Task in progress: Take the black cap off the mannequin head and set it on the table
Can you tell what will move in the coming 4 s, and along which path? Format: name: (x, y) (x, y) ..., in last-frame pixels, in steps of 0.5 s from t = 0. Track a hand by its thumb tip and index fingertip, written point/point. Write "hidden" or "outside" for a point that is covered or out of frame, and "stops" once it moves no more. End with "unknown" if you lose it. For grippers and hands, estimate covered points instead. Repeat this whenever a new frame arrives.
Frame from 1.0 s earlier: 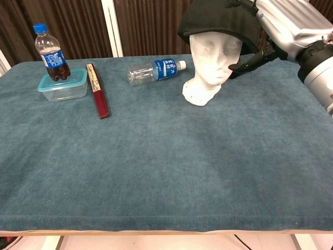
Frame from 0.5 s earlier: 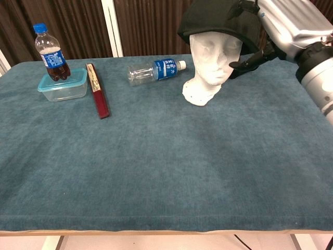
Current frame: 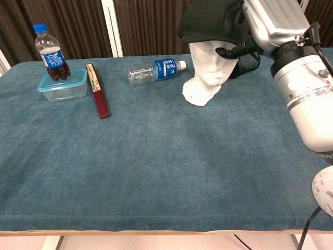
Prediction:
black cap: (217, 22) (214, 15) (214, 8) (227, 0) hidden (318, 60) (310, 93) (309, 113) (310, 115)
five-fingered robot hand: (216, 51)/(227, 33) (219, 20)/(228, 4) (216, 12)/(225, 0) outside outside outside outside outside outside

